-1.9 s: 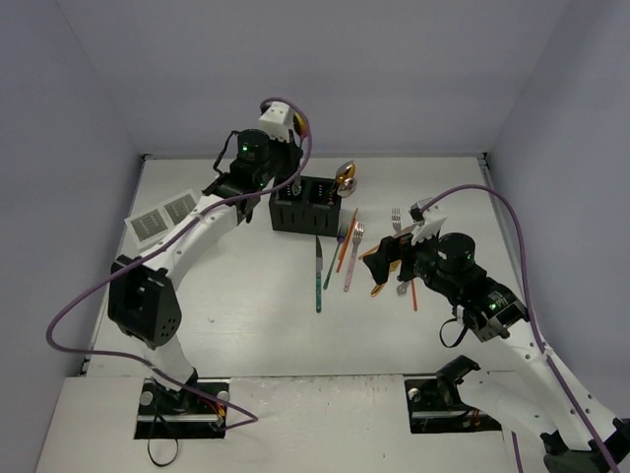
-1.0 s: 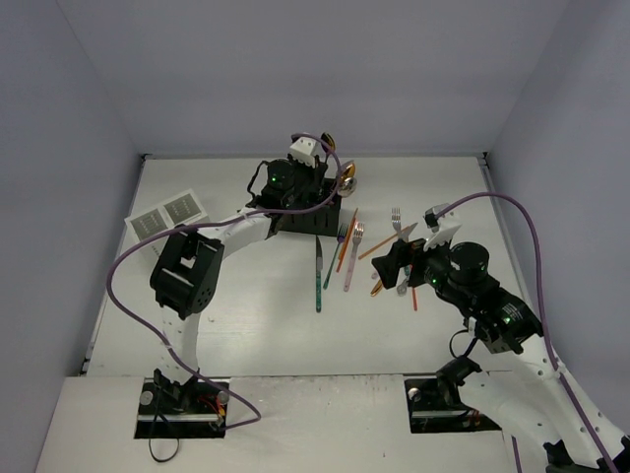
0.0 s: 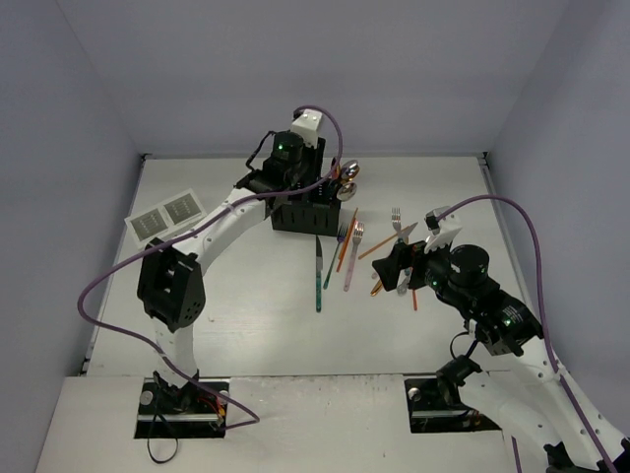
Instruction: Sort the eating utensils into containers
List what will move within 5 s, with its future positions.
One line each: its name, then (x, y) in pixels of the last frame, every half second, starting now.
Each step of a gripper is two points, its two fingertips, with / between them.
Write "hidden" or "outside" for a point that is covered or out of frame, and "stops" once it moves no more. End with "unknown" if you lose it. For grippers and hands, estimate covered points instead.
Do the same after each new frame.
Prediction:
black utensil caddy: (306, 205) (306, 205) (299, 202) (259, 192) (236, 193) (237, 200) stops
iridescent spoon: (330, 185) (330, 185) (321, 183) (280, 170) hidden hidden hidden (251, 171) stops
robot's left gripper: (306, 158)/(319, 162) (302, 195)/(314, 198) (298, 194)/(304, 194) (242, 180)/(248, 179) (229, 184)/(234, 182) (230, 191)/(240, 187) (255, 182)/(283, 176) (299, 246)/(325, 250) (330, 242)/(343, 246) (329, 244)/(339, 247) (331, 247)/(336, 248)
robot's right gripper: (374, 262)/(409, 250) (375, 262)/(410, 250) (376, 262)/(412, 250) (374, 263)/(410, 250) (374, 263)/(409, 250) (378, 263)/(414, 249) (381, 263)/(417, 250) (397, 258)/(436, 251) stops

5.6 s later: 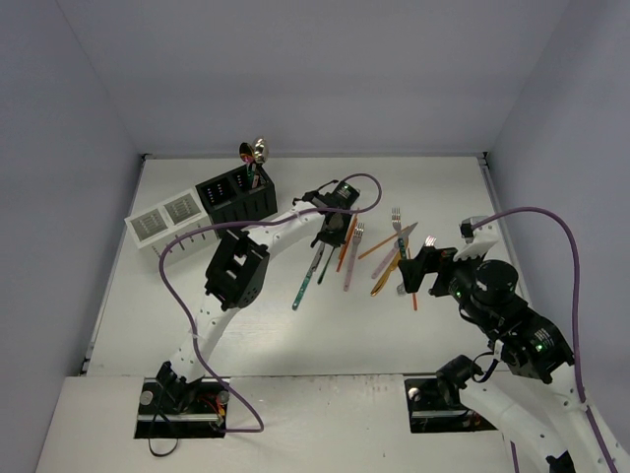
iridescent fork: (332, 251) (315, 202) (219, 143) (223, 165) (225, 181) (226, 181) (226, 181) (226, 181) (226, 181) (226, 181) hidden
pink-handled fork: (352, 257) (352, 257) (352, 257) (352, 257) (352, 257) (352, 257) (352, 257) (352, 257) (352, 257) (351, 253) (302, 206)
robot's left gripper: (333, 245)/(335, 246) (306, 181)/(309, 181) (214, 133)/(217, 132) (215, 152)/(217, 151) (211, 175)/(226, 173) (260, 168)/(284, 169) (335, 244)/(350, 249) (349, 258)/(361, 263) (348, 258)/(358, 261) (349, 255)/(352, 257) (321, 185)/(326, 186)
robot's right gripper: (399, 261)/(438, 256) (404, 260)/(443, 255) (404, 254)/(445, 252) (408, 252)/(450, 251) (408, 251)/(450, 250) (404, 247)/(446, 246) stops

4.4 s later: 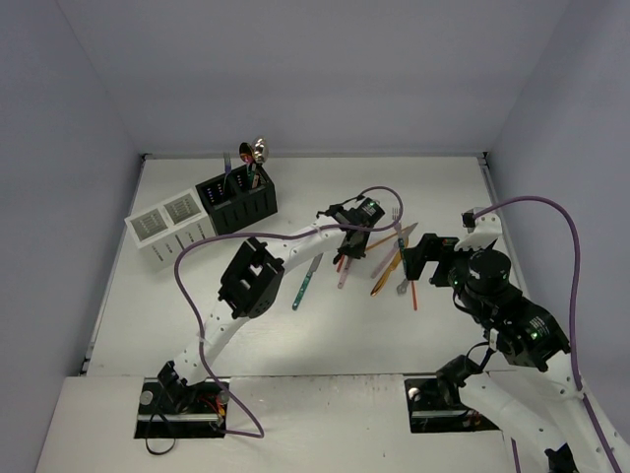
pink-handled fork: (351, 255) (323, 226) (245, 153) (212, 144) (215, 172) (222, 182) stops
teal-handled fork: (401, 241) (401, 241) (401, 241) (401, 241) (401, 241) (401, 241) (401, 241) (401, 241) (400, 241) (399, 237) (393, 230)
robot's left gripper: (349, 256)/(353, 257) (345, 226)/(349, 227) (240, 145)/(245, 145) (209, 141)/(213, 141) (213, 177)/(217, 177) (198, 164)/(219, 163) (217, 179)/(247, 180) (220, 215)/(250, 217) (221, 222)/(250, 223) (228, 227)/(256, 227) (231, 227)/(259, 227)
robot's right gripper: (405, 250)/(446, 250) (404, 248)/(445, 247) (399, 245)/(441, 243) (396, 238)/(437, 237) (395, 239)/(437, 239) (389, 238)/(429, 242) (394, 243)/(421, 249) (397, 244)/(412, 247) (397, 249)/(404, 250) (397, 247)/(403, 247) (397, 246)/(401, 246)

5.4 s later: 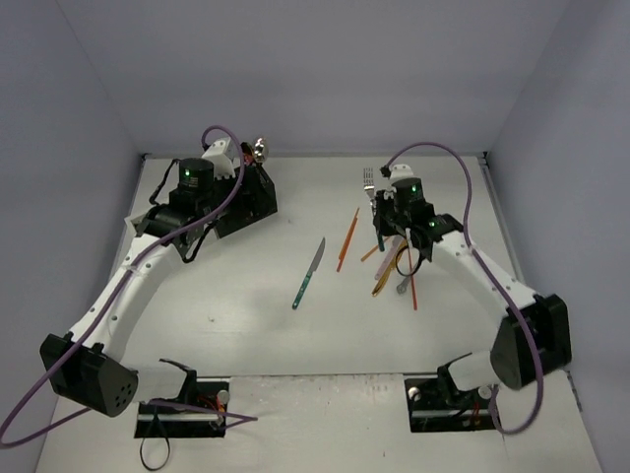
teal-handled fork: (375, 210) (339, 208) (332, 208) (312, 195) (203, 150) (211, 168) (217, 182) (217, 182) hidden hidden hidden
ornate silver fork: (415, 266) (415, 266) (415, 266) (415, 266) (415, 266) (415, 266) (415, 266) (415, 266) (415, 266) (415, 265) (399, 235)
robot's left gripper: (249, 205)/(275, 202) (309, 196)/(332, 193) (332, 199)/(336, 199) (314, 185)/(316, 185) (202, 141)/(205, 140) (213, 161)/(215, 160) (205, 164)/(223, 163) (213, 168)/(240, 168) (239, 206)/(266, 210) (243, 209)/(270, 213) (265, 195)/(291, 199)
robot's right gripper: (375, 222)/(379, 221) (342, 223)/(345, 221) (334, 222)/(338, 221) (321, 225)/(348, 213) (361, 217)/(396, 214) (376, 226)/(412, 225) (393, 234)/(427, 242) (407, 250)/(428, 261) (414, 256)/(425, 263) (420, 259)/(422, 260) (396, 224)/(398, 225)

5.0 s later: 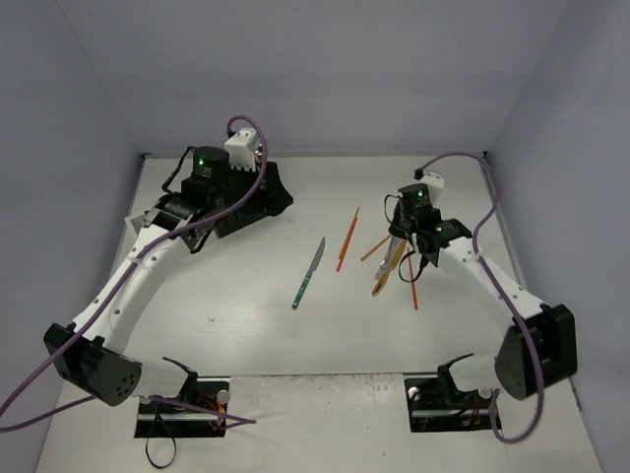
teal-handled knife: (309, 274) (309, 274) (309, 274) (309, 274) (309, 274) (309, 274) (309, 274) (309, 274) (309, 274) (309, 274) (296, 259)
ornate silver fork: (399, 235) (348, 231) (343, 230) (290, 194) (204, 149) (208, 172) hidden hidden (212, 187) stops
robot's left gripper: (265, 195)/(291, 199) (320, 194)/(343, 200) (334, 194)/(336, 195) (276, 161)/(279, 162) (197, 132)/(199, 133) (200, 148)/(202, 149) (195, 151)/(220, 157) (272, 219)/(298, 227) (292, 270)/(313, 277) (303, 274)/(311, 277) (303, 263)/(306, 264)
robot's right gripper: (396, 224)/(398, 225) (344, 218)/(346, 218) (335, 219)/(338, 218) (323, 226)/(359, 214) (359, 219)/(396, 214) (361, 226)/(398, 221) (365, 230)/(402, 225) (375, 236)/(414, 233) (385, 244)/(424, 243) (389, 247)/(428, 247) (389, 248)/(428, 247)

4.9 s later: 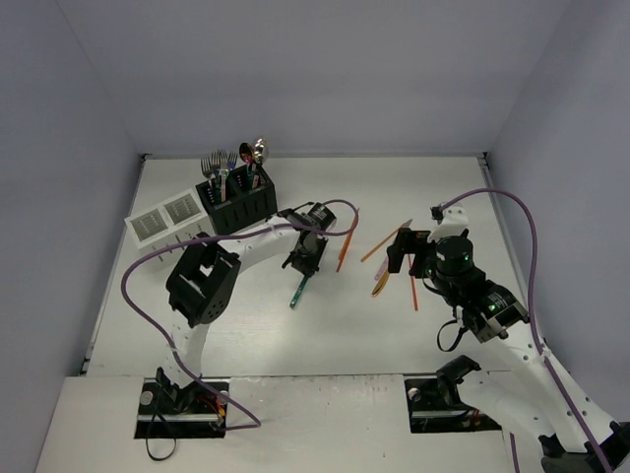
teal-handled knife: (308, 272) (218, 177) hidden hidden hidden hidden (186, 197) stops
robot's left gripper: (305, 272)/(309, 273) (218, 177)/(223, 177) (162, 165)/(167, 163) (170, 185)/(174, 184) (165, 200)/(182, 196) (190, 195)/(213, 191) (264, 225)/(285, 227) (264, 229)/(286, 231) (264, 231)/(285, 235) stops
robot's right gripper: (389, 248)/(429, 247) (389, 248)/(428, 247) (389, 248)/(428, 248) (393, 246)/(433, 247) (393, 246)/(433, 247) (391, 247)/(431, 248) (389, 257)/(423, 265) (383, 269)/(405, 276) (381, 248)/(392, 252) (384, 250)/(394, 254) (385, 249)/(388, 251)

